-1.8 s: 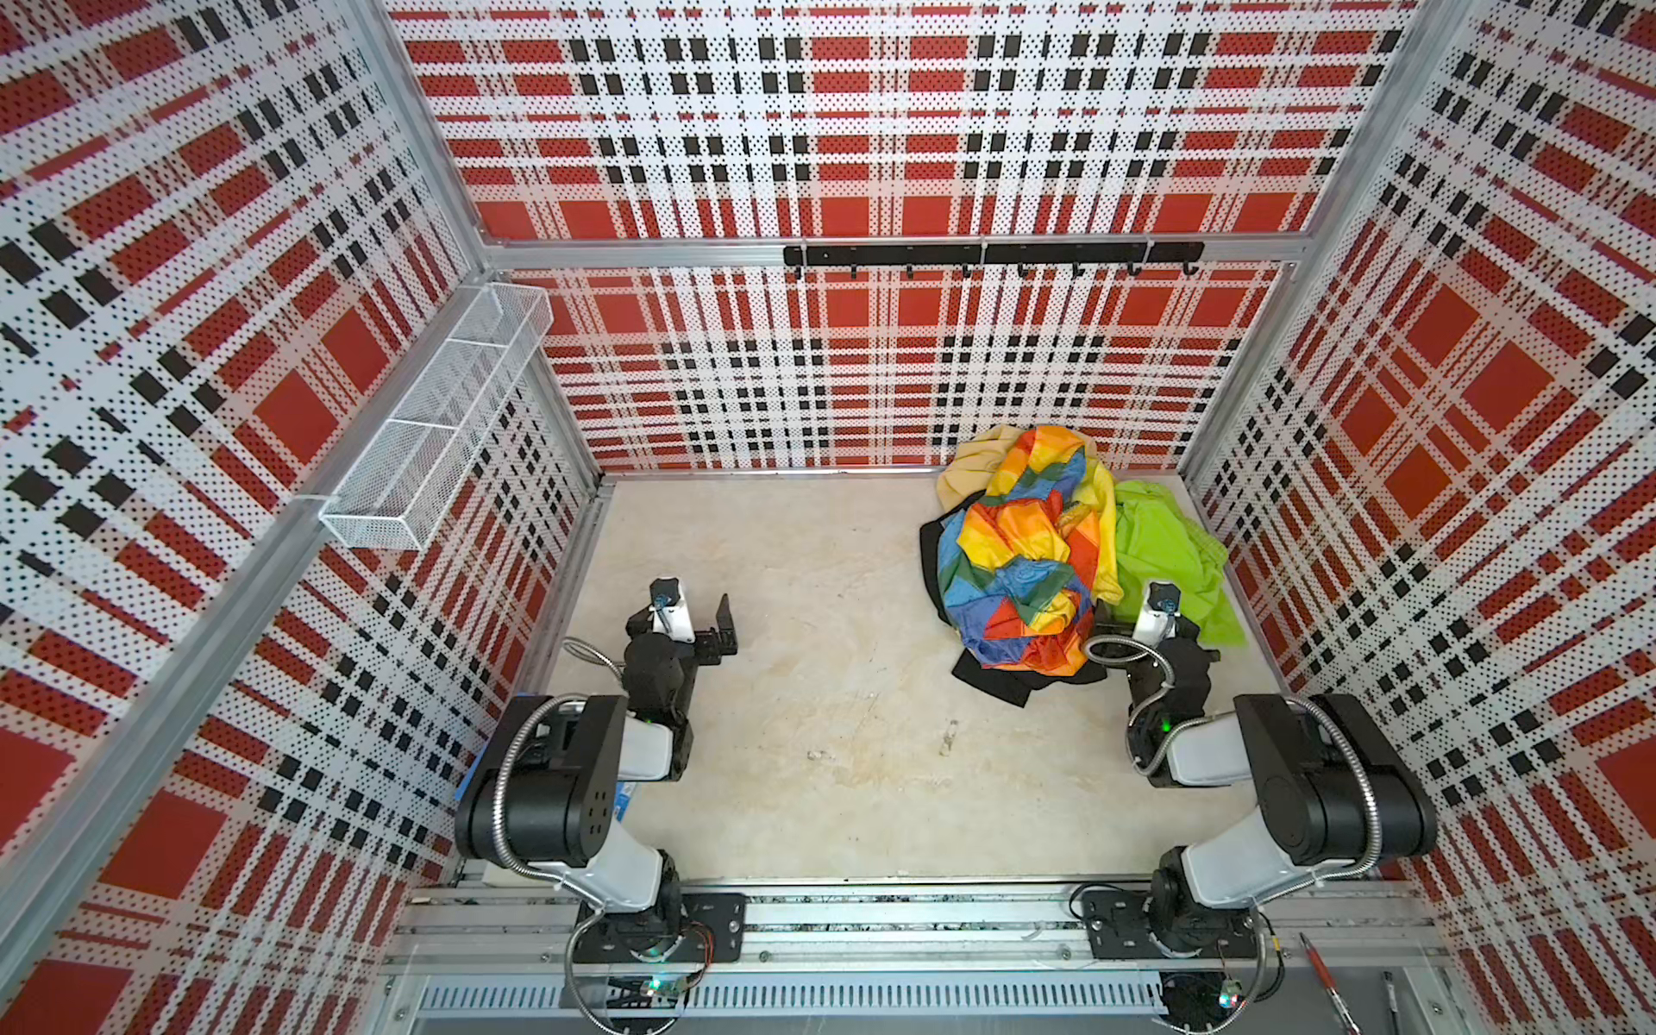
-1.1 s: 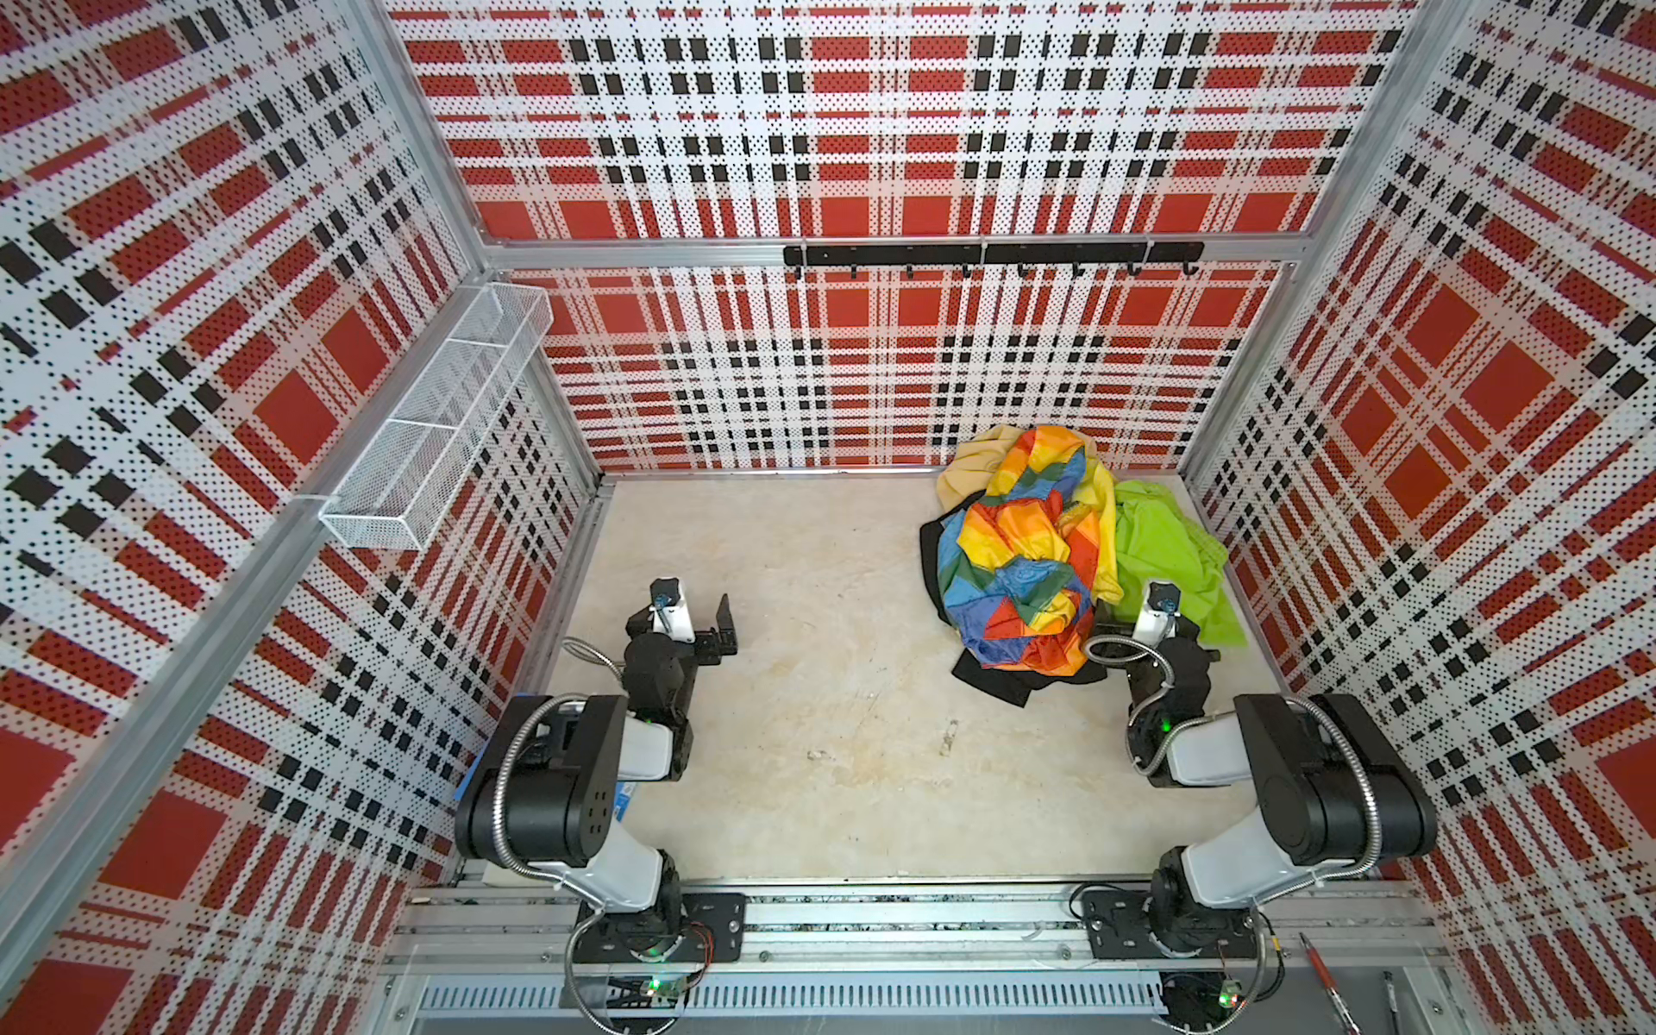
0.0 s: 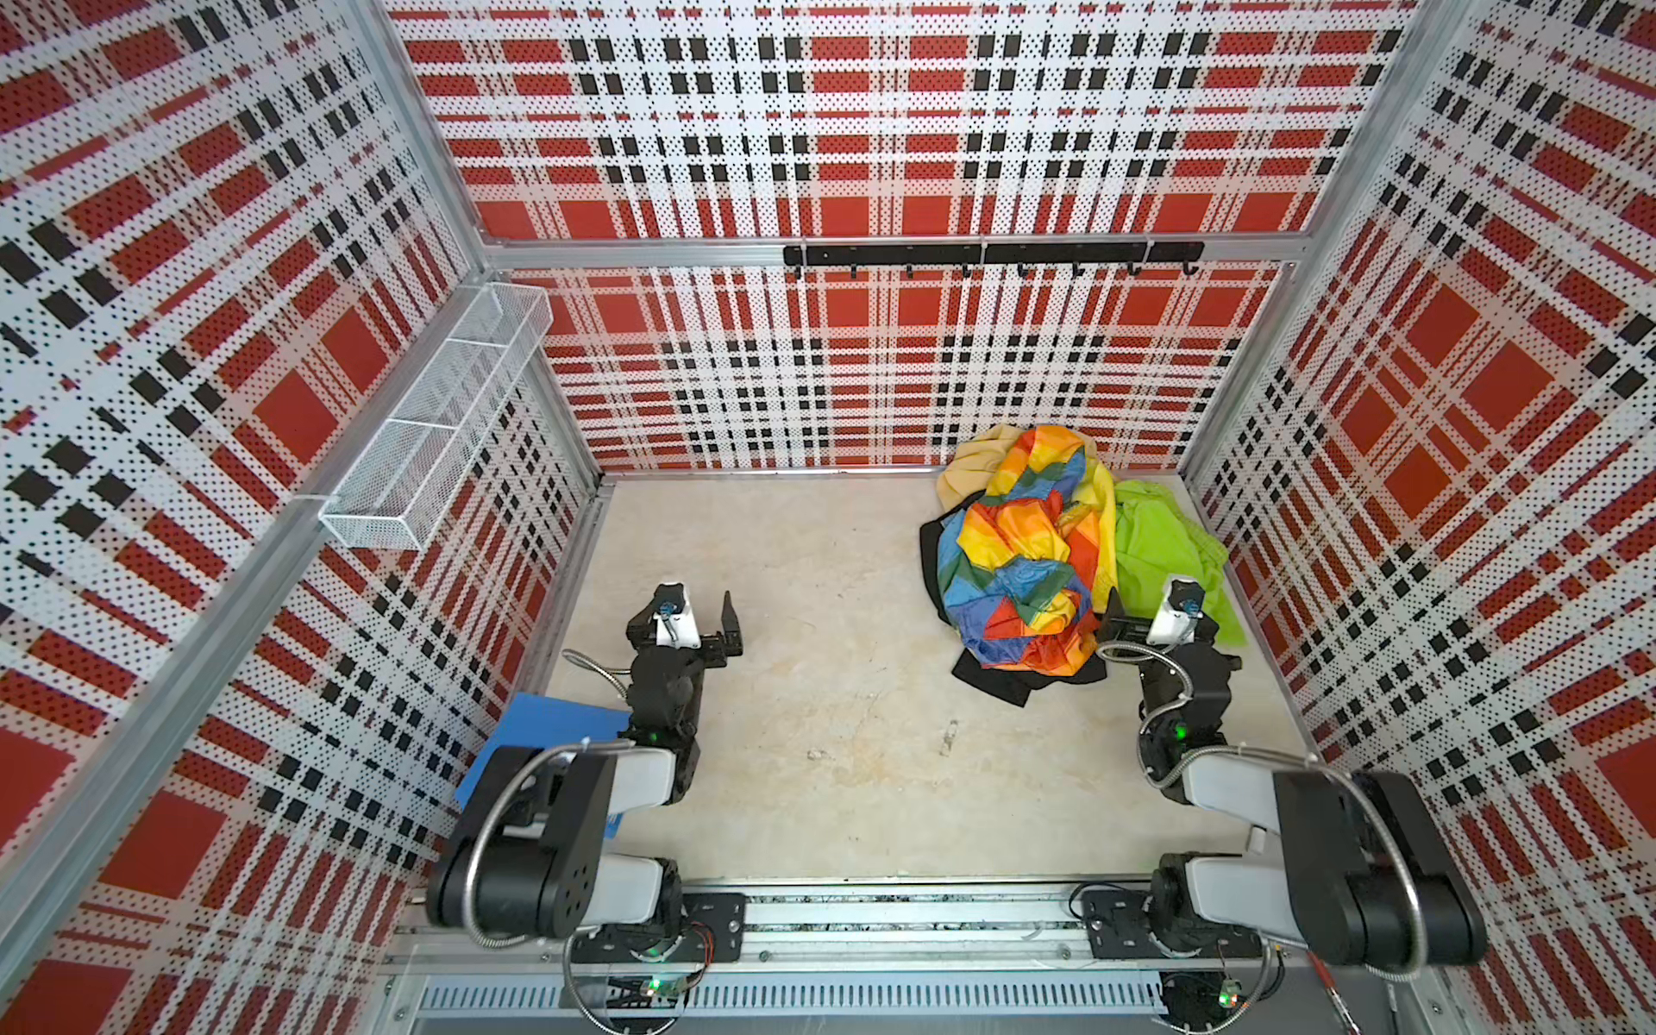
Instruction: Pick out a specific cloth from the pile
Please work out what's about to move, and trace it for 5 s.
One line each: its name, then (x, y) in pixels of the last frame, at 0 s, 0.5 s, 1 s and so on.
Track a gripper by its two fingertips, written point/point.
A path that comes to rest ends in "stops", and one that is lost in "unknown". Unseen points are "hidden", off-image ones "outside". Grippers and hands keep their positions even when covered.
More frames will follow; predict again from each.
black cloth: (1009, 613) (1009, 613) (1009, 613) (1009, 613) (1009, 613) (1009, 613) (1014, 621) (1024, 630) (1054, 640) (1097, 655) (1117, 650)
rainbow patchwork cloth: (1030, 554) (1030, 554) (1030, 554) (1030, 554) (1030, 554) (1030, 554) (1035, 550) (1043, 542) (1054, 528) (1044, 533) (1032, 541)
left gripper: (655, 598)/(727, 590) (734, 578)/(794, 576) (760, 622)/(795, 622) (780, 626)/(811, 625) (808, 626)/(834, 624) (862, 626)/(877, 629) (941, 618)/(952, 630) (1017, 602)/(1025, 622) (1051, 556)/(1056, 571) (1042, 562)/(1047, 575) (1006, 540)/(1010, 552)
right gripper: (1113, 593)/(1188, 600) (1070, 609)/(1131, 608) (1044, 680)/(1089, 668) (1026, 682)/(1066, 667) (1012, 678)/(1047, 662) (1012, 678)/(1045, 662) (1026, 679)/(1048, 668) (1046, 672)/(1056, 665) (1082, 621)/(1090, 616) (1133, 552)/(1141, 547) (1161, 509)/(1169, 503)

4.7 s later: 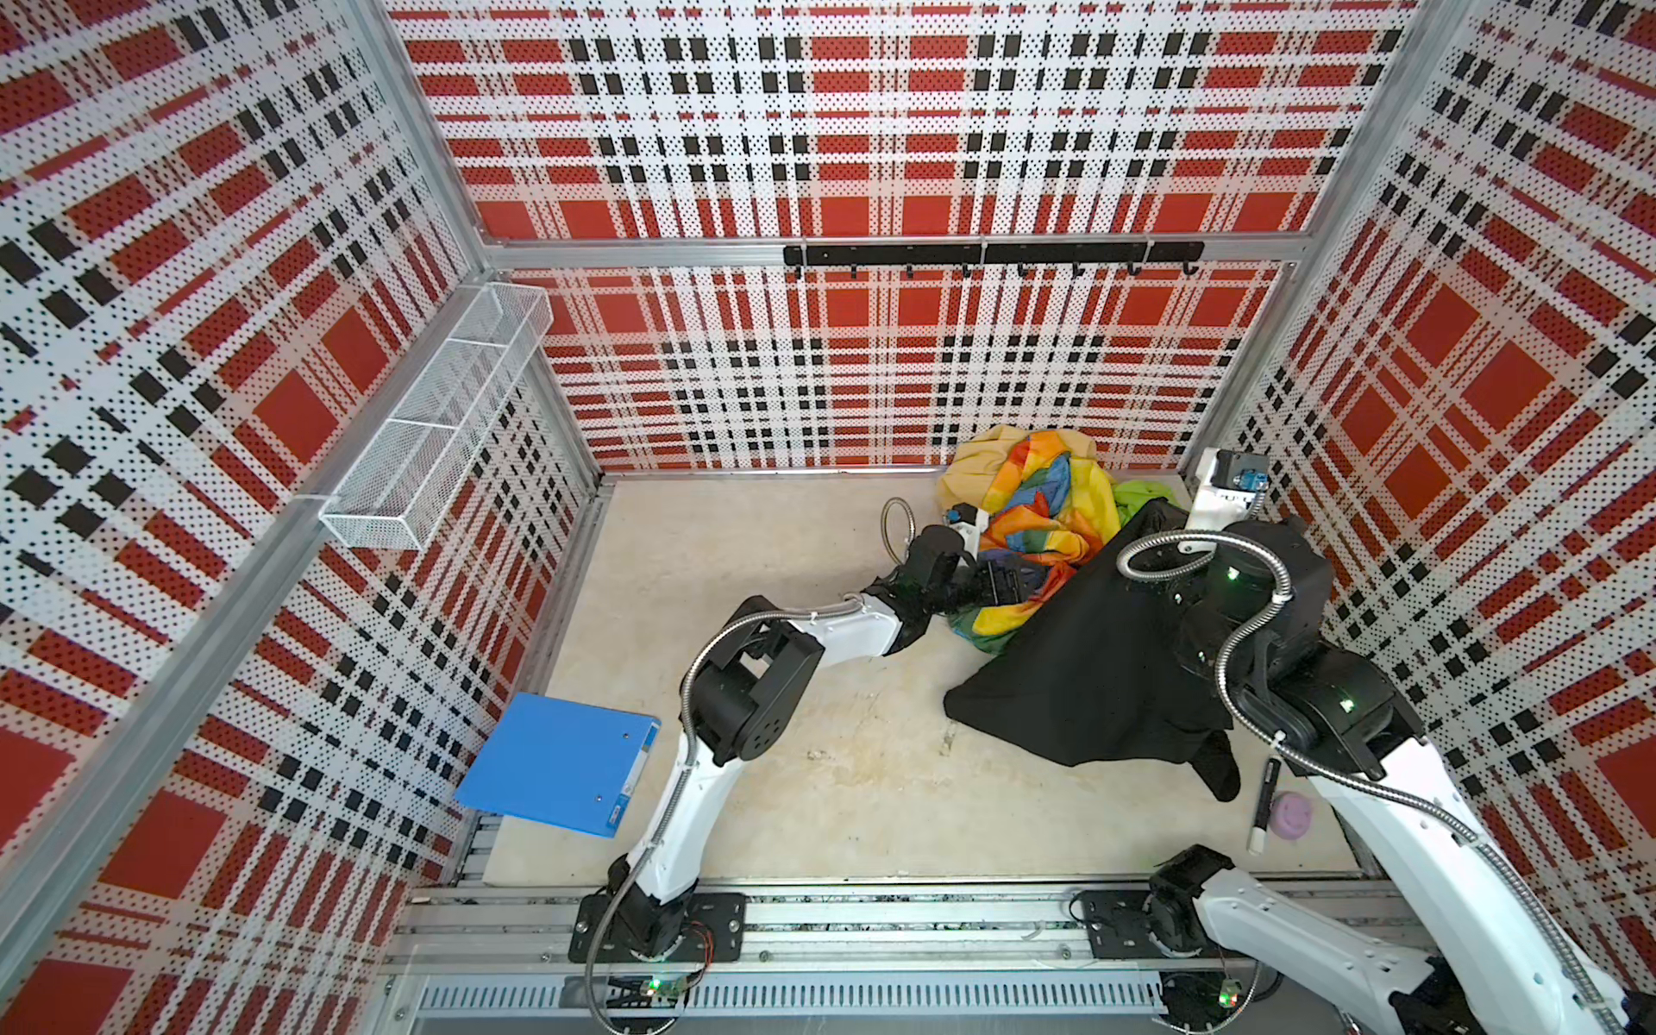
black cloth: (1110, 660) (1123, 642) (1139, 580) (1077, 536) (970, 553) (885, 613) (851, 604) (837, 610) (735, 568) (701, 550) (730, 598)
rainbow patchwork cloth: (1038, 538) (1027, 543) (1023, 553) (1025, 562) (1027, 572) stops
left gripper: (1032, 567)/(1038, 580) (983, 517)/(986, 528) (910, 548)/(921, 552) (814, 553)/(829, 555) (795, 510)/(839, 534) (850, 472)/(888, 509) (874, 482)/(892, 494) (848, 482)/(855, 487) (736, 436)/(741, 442) (708, 421)/(713, 426) (709, 477)/(714, 483)
right gripper: (1151, 528)/(1159, 523) (1170, 492)/(1177, 486) (1186, 418)/(1194, 413) (1071, 379)/(1079, 374) (916, 405)/(924, 400) (884, 428)/(890, 423) (873, 450)/(883, 440) (874, 486)/(923, 454) (944, 541)/(1003, 507) (953, 573)/(1012, 540) (950, 595)/(1009, 566)

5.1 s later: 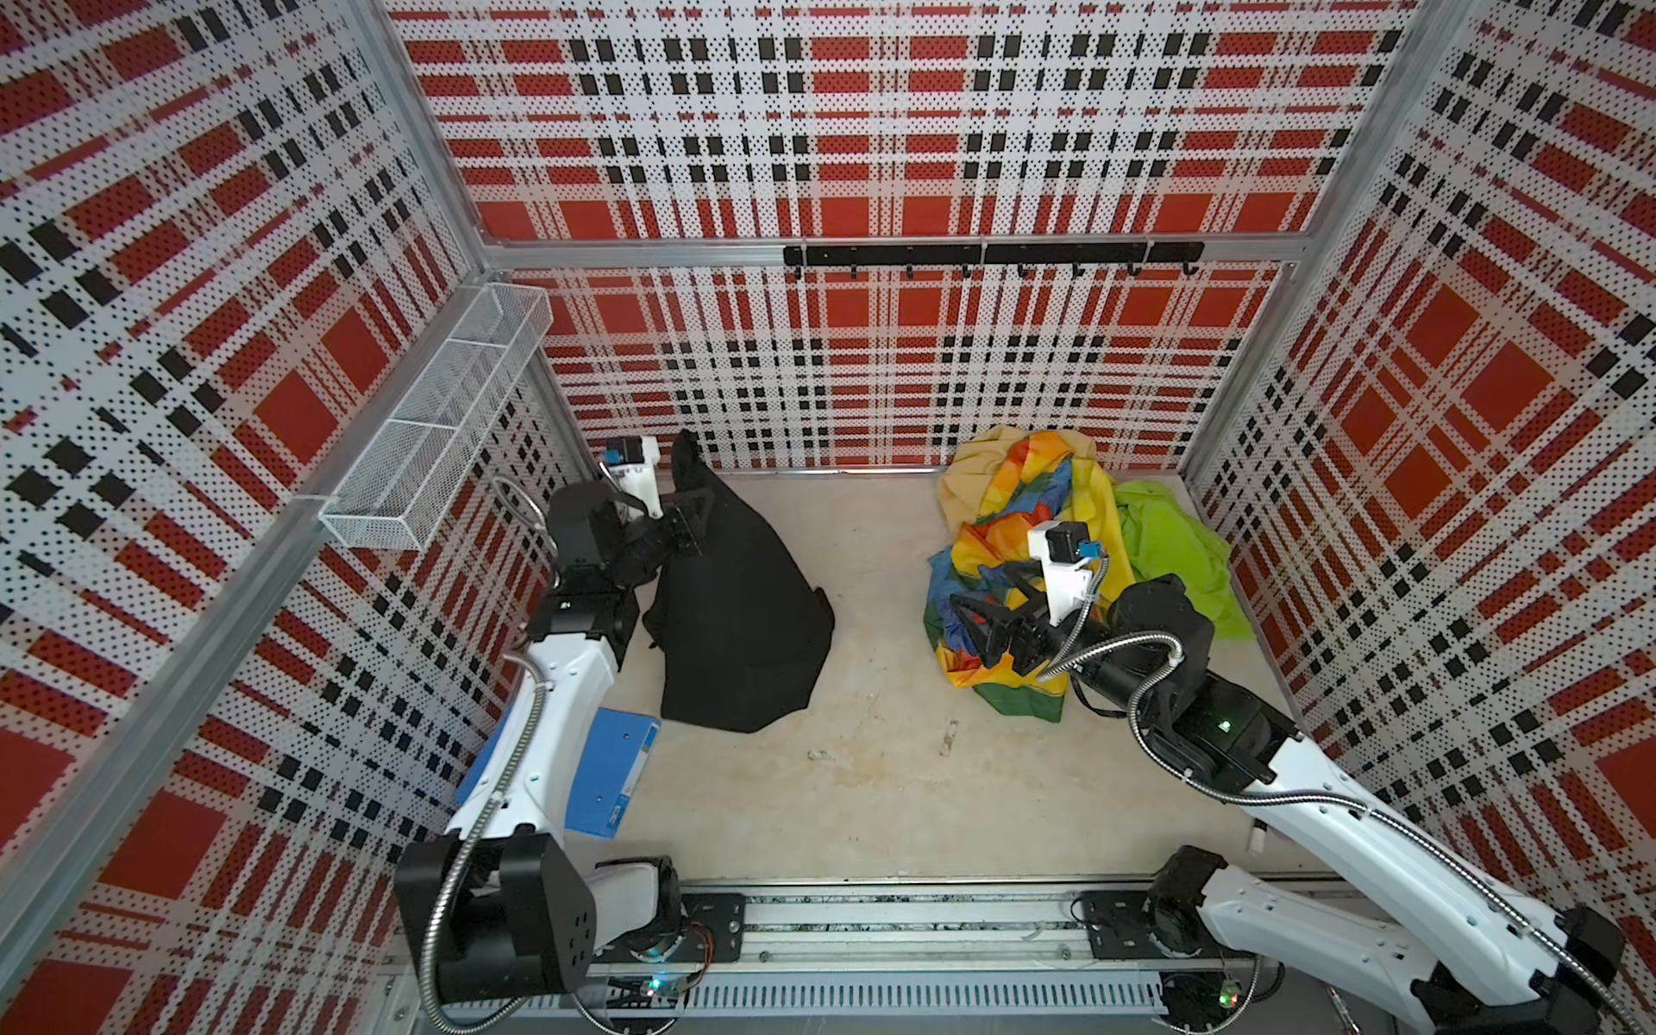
black cloth: (735, 605) (745, 673) (745, 673) (748, 660) (753, 677) (762, 665) (756, 632) (750, 621) stops
left gripper: (709, 486)/(714, 492) (732, 580)/(740, 585) (743, 585)/(750, 593) (735, 556)/(743, 561) (745, 620)/(753, 627) (762, 632)/(769, 642) (745, 579)/(760, 588) (723, 539)/(745, 544) (700, 546)/(728, 547) (724, 553)/(748, 556) (704, 582)/(727, 595)
right gripper: (950, 598)/(1009, 569) (939, 613)/(1001, 590) (947, 616)/(1009, 593) (960, 613)/(1017, 590) (957, 617)/(1015, 593) (962, 618)/(1019, 593) (970, 619)/(1027, 596) (973, 621)/(1030, 598) (974, 622)/(1031, 599) (984, 629)/(1041, 606) (991, 634)/(1048, 608)

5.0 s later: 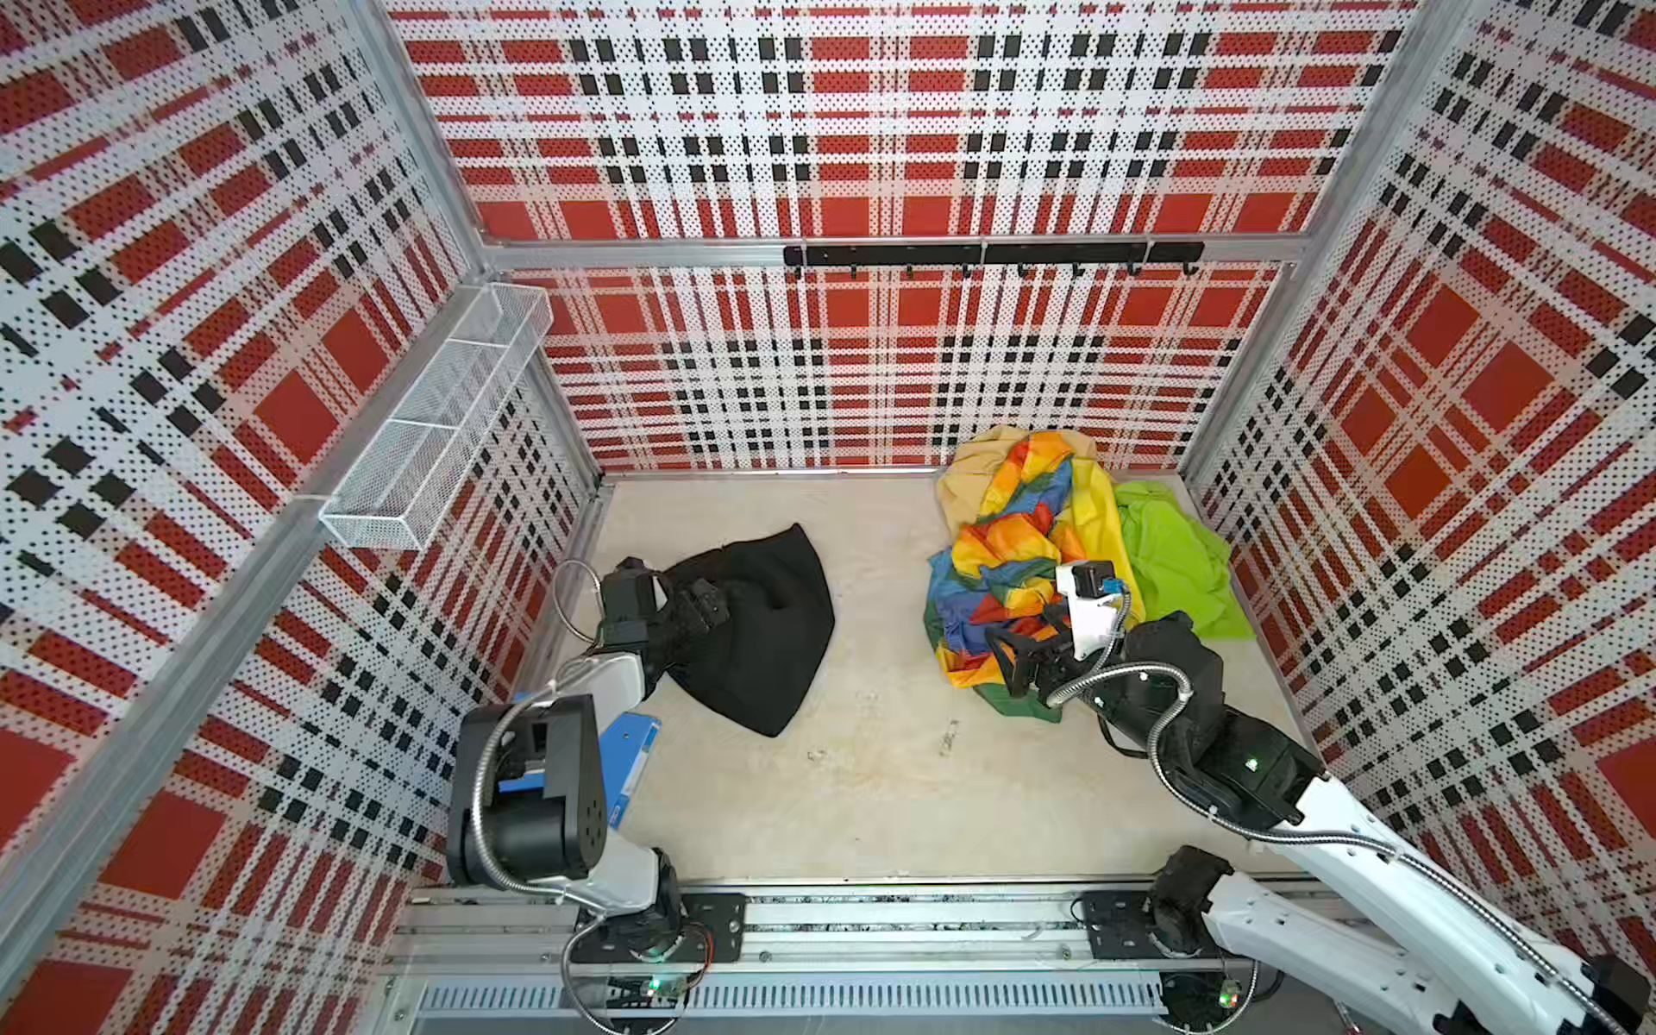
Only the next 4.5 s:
left gripper: (704, 582)/(727, 595) (687, 552)/(716, 552) (646, 546)/(682, 534) (661, 579)/(712, 574) (668, 593)/(737, 590) (650, 597)/(720, 590) stops
right gripper: (991, 634)/(1048, 608) (994, 637)/(1051, 611) (1002, 634)/(1060, 614) (1041, 620)/(1106, 615) (1066, 613)/(1136, 611) (1098, 602)/(1168, 608) (1115, 604)/(1188, 611) (1100, 605)/(1172, 611) stops

